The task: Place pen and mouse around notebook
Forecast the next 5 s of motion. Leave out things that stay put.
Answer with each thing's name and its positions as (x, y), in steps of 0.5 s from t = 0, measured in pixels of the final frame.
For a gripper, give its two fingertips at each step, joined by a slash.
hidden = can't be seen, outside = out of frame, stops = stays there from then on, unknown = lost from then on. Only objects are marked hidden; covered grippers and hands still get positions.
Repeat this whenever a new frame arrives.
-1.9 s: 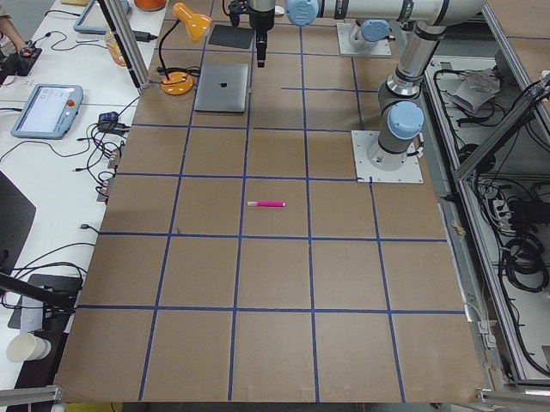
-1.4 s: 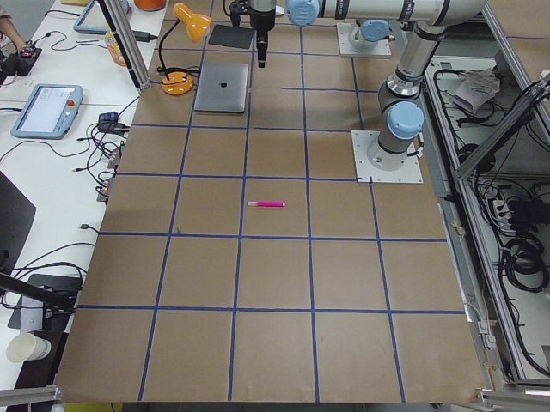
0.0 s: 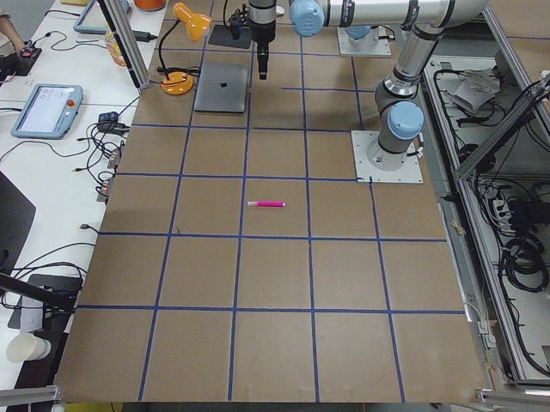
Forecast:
pink pen: (266, 204) (266, 204) (266, 204) (266, 204) (266, 205) (266, 203) (267, 177) (268, 150) (269, 124) (271, 98) (272, 84)
white computer mouse: (273, 10) (273, 10) (273, 10) (273, 10) (273, 10) (273, 10) (273, 10) (272, 10) (261, 7) (251, 4) (242, 7)
robot's left gripper: (264, 81)/(264, 64) (270, 126)/(270, 108) (270, 178)/(272, 158) (267, 203)/(268, 182) (267, 209)/(267, 192) (268, 207)/(268, 203) (270, 198)/(269, 194) (270, 151)/(268, 148) (271, 105)/(268, 103) (271, 87)/(267, 86) (277, 83)/(273, 83)
robot's right gripper: outside outside (269, 3)/outside (269, 11)/(272, 2) (270, 14)/(272, 5) (273, 17)/(275, 8) (273, 17)/(275, 8) (274, 15)/(275, 9) (272, 12)/(274, 6) (258, 8)/(260, 1) (236, 15)/(238, 8)

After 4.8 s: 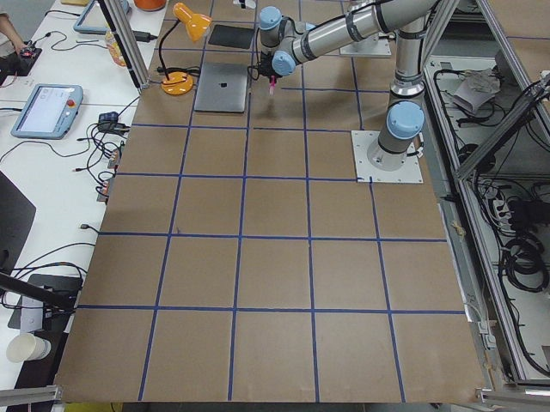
white computer mouse: (245, 3) (238, 13) (231, 24) (226, 32) stops
robot's left gripper: (276, 83)/(272, 82) (276, 84)/(272, 84) (275, 87)/(269, 87) (273, 85)/(256, 80) (270, 65)/(257, 53) (268, 65)/(265, 48) (266, 68)/(265, 50) (267, 67)/(266, 50) (267, 69)/(266, 52) stops
robot's right gripper: (246, 9)/(247, 3) (226, 26)/(228, 19) (225, 39)/(227, 31) (228, 40)/(230, 32) (228, 36)/(231, 25) (240, 11)/(243, 0) outside outside outside stops

